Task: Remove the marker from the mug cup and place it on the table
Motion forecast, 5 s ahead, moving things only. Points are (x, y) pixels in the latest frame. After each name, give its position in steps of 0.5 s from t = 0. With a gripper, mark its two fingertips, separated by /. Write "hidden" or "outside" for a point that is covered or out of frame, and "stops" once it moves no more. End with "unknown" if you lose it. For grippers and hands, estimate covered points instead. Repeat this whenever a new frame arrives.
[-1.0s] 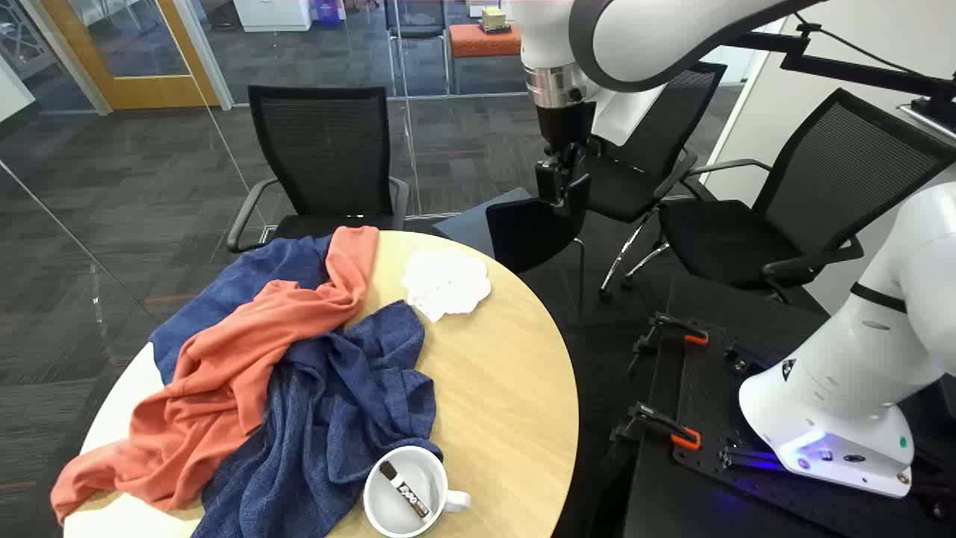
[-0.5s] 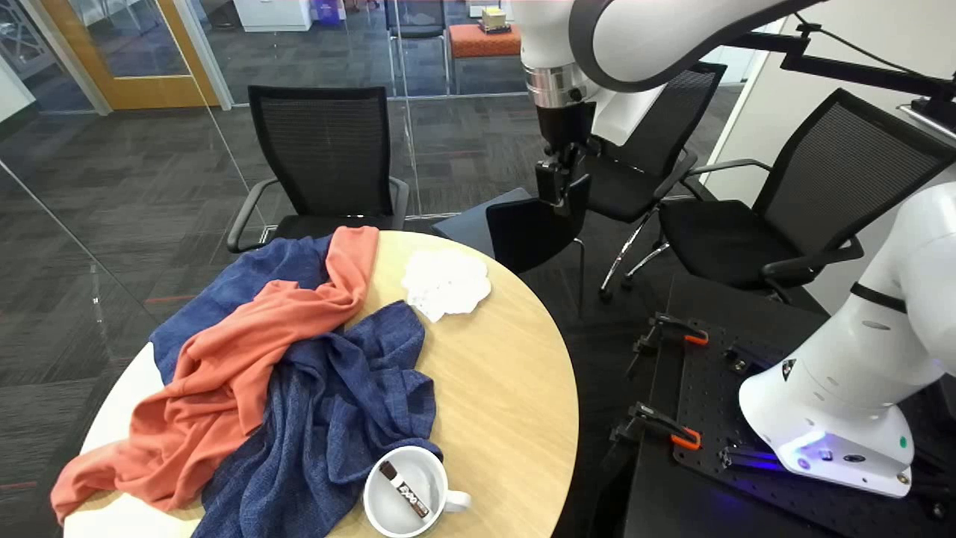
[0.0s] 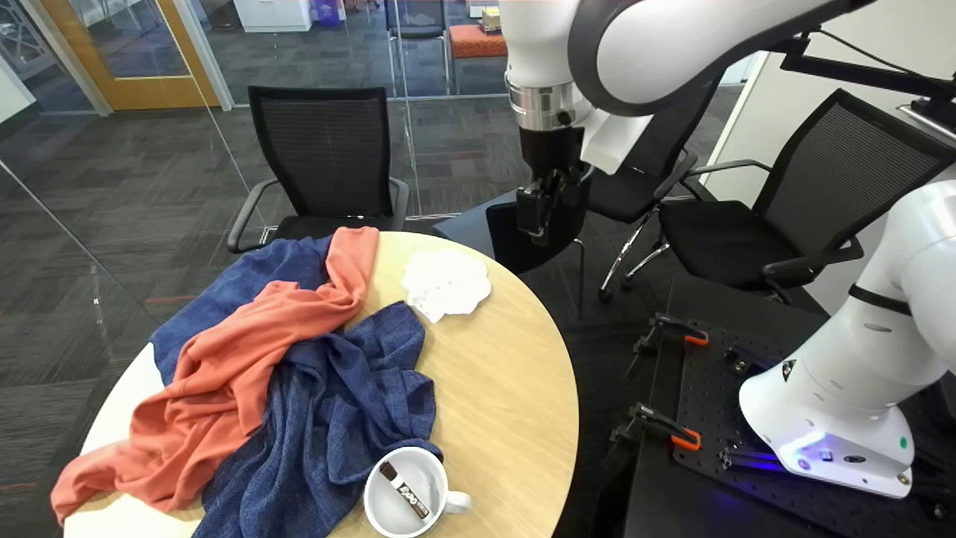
gripper: (567, 203)/(540, 240) (537, 256)/(505, 293) (518, 305)/(484, 348) (518, 317)/(485, 363) (507, 340)/(471, 390) (492, 400)/(452, 459) (467, 433)/(425, 494) (444, 449)/(401, 508) (431, 455)/(390, 511) (417, 465)/(378, 519) (408, 467)/(377, 509)

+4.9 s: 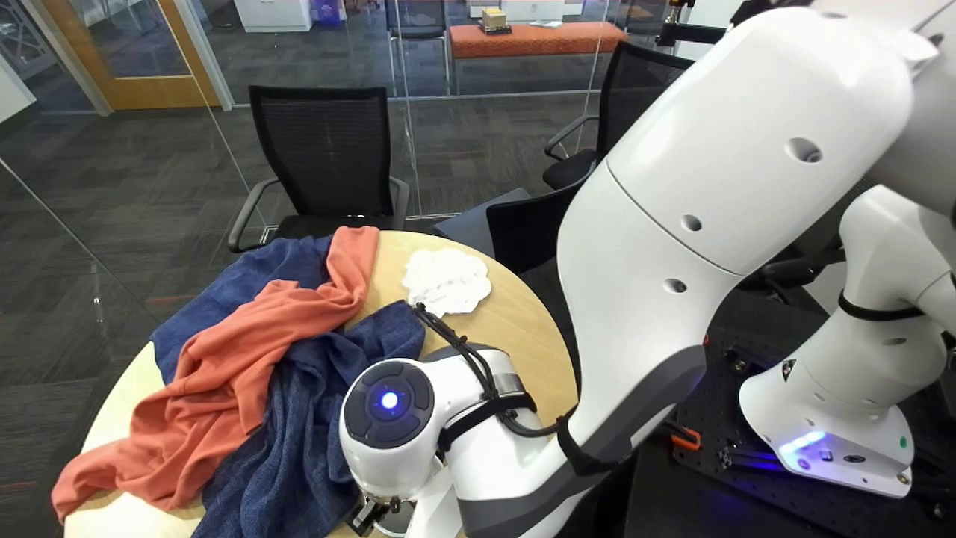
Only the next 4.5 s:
black and white Expo marker: hidden hidden hidden hidden hidden hidden hidden (480, 402) (489, 421) (494, 426)
gripper: (408, 469)/(377, 511) (410, 462)/(381, 499) (403, 477)/(394, 488) (383, 462)/(373, 474) (378, 387)/(366, 396) (421, 333)/(411, 340) (457, 345)/(449, 351) (480, 386)/(472, 393) (489, 403)/(481, 410) (492, 400)/(471, 417)

